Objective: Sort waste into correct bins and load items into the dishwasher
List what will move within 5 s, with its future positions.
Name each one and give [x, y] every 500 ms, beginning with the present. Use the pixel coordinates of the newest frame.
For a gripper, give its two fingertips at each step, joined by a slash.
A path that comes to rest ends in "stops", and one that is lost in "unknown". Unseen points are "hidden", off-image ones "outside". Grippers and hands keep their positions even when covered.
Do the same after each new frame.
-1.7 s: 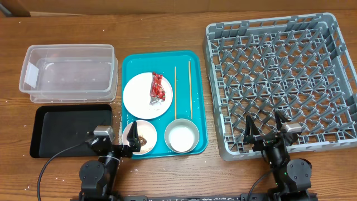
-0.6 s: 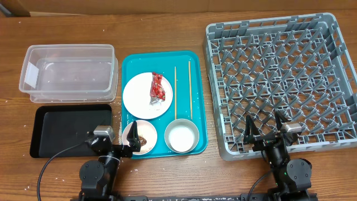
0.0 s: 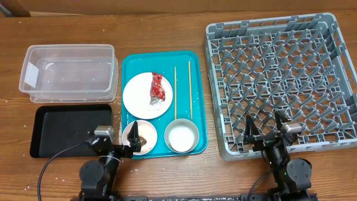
white cup: [182, 137] [182, 137] [182, 137] [182, 137] [184, 137] [180, 107] [174, 97] [170, 96] [186, 101] [237, 114] [235, 119]
robot's left gripper: [108, 122]/[135, 122] [113, 115]/[140, 120] [121, 109]/[146, 109] [160, 132]/[181, 135] [175, 137]/[178, 138] [169, 113]/[169, 113] [163, 98]/[163, 98] [163, 101]/[165, 98] [138, 106]/[157, 96] [131, 107]/[152, 97] [130, 107]/[151, 97]
robot's right gripper: [247, 116]/[275, 112] [240, 121]/[267, 114] [245, 104]/[274, 100] [226, 98]/[250, 95] [225, 98]/[248, 96] [222, 99]/[245, 97] [192, 100]/[203, 84] [173, 100]/[176, 89] [193, 105]/[203, 98] [237, 125]/[254, 125] [229, 120]/[259, 122]

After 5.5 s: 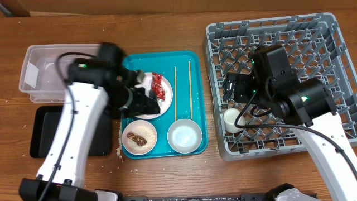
pink bowl: [139, 137] [139, 137] [138, 136] [128, 133] [99, 121] [94, 118] [94, 118] [98, 117] [103, 113] [109, 110] [120, 117]
brown food scrap: [137, 139] [137, 139] [135, 138] [125, 135] [93, 125] [83, 135] [77, 145] [75, 147] [75, 147] [75, 147] hidden
white rice: [141, 138] [141, 138] [139, 138] [128, 135] [96, 126] [87, 132] [86, 136] stops
robot's left gripper: [136, 116]/[160, 112] [147, 134]/[158, 131] [153, 137]/[154, 137] [147, 129]/[147, 129] [100, 109]/[100, 109] [90, 106]/[90, 106] [88, 108]/[88, 108] [91, 107]/[91, 107] [100, 103]/[100, 103] [99, 100]/[99, 100] [138, 105]/[138, 105]

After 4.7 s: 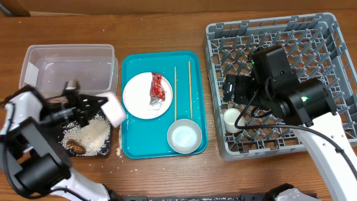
pink bowl: [112, 109] [124, 122] [140, 131] [147, 134] stops
red wrapper: [157, 88] [157, 88] [157, 88] hidden hidden hidden hidden [100, 74] stops
crumpled white napkin: [148, 100] [148, 100] hidden [148, 100] [148, 100] [148, 100] [148, 100] [148, 100] [147, 96] [123, 82] [86, 76]
robot's left gripper: [110, 99]/[110, 98] [143, 120]/[143, 120] [152, 133]/[156, 132] [151, 99]/[173, 95] [152, 98]/[163, 97] [145, 93]/[145, 93] [86, 77]/[98, 70] [124, 82]/[151, 76] [150, 102]/[156, 102] [126, 64]/[126, 64] [81, 76]/[107, 66]

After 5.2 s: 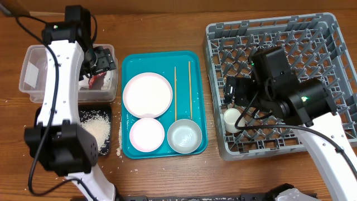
pink bowl: [147, 135] [147, 135] [147, 135] [147, 135] [147, 135] [147, 135] [147, 135] [147, 135] [147, 135] [144, 135] [138, 135]
robot's left gripper: [86, 79]/[110, 69] [108, 87]/[133, 82] [85, 121]/[127, 120] [67, 115]/[110, 109] [86, 119]/[120, 118] [102, 120]/[131, 121] [106, 121]/[134, 122] stops
robot's right gripper: [225, 90]/[256, 92] [225, 90]/[256, 92] [225, 90]/[256, 92] [225, 90]/[256, 92] [225, 90]/[256, 92] [225, 90]/[256, 92] [225, 90]/[256, 92] [211, 87]/[237, 88] [184, 128]/[199, 119] [190, 129]/[195, 125] [205, 112]/[205, 112]

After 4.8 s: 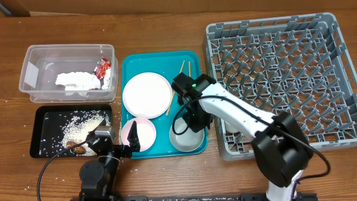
white cup: [234, 120] [234, 120] [234, 120] [234, 120] [234, 120] [234, 120] [238, 126] stops
grey bowl: [187, 135] hidden [300, 64] [279, 65] [284, 66] [286, 66] [269, 69] hidden [254, 82] stops
pink bowl: [138, 135] [138, 135] [138, 135] [138, 135] [138, 135] [138, 135] [138, 135] [138, 135] [138, 135] [138, 135] [150, 136]
robot's right gripper: [201, 128]/[201, 128] [251, 69]/[251, 69] [307, 74]/[308, 74] [282, 78]/[283, 78] [278, 76]/[279, 76] [290, 80]/[290, 80] [270, 86]/[273, 87] [259, 89]/[266, 90] [190, 97]/[202, 96] [148, 134]/[161, 132] [166, 140]/[166, 140]

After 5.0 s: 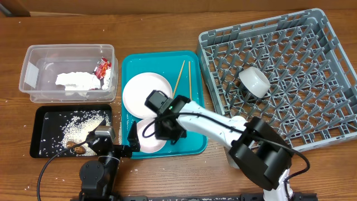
pink bowl: [150, 136] [204, 68] [311, 50] [304, 56] [296, 62] [289, 69] [284, 75] stops
pale pink plate: [147, 95] [147, 93] [147, 93] [147, 93] [147, 93] [147, 93] [147, 93] [147, 93] [147, 93] [149, 96] [175, 65]
robot's right gripper: [166, 140]/[166, 140] [231, 71]/[231, 71] [319, 69]/[319, 69] [318, 77]/[318, 77] [306, 74]/[307, 74] [268, 78]/[273, 76] [193, 86]/[206, 86] [162, 99]/[175, 99] [167, 97]/[173, 97] [171, 100]/[171, 100] [195, 75]/[195, 75]

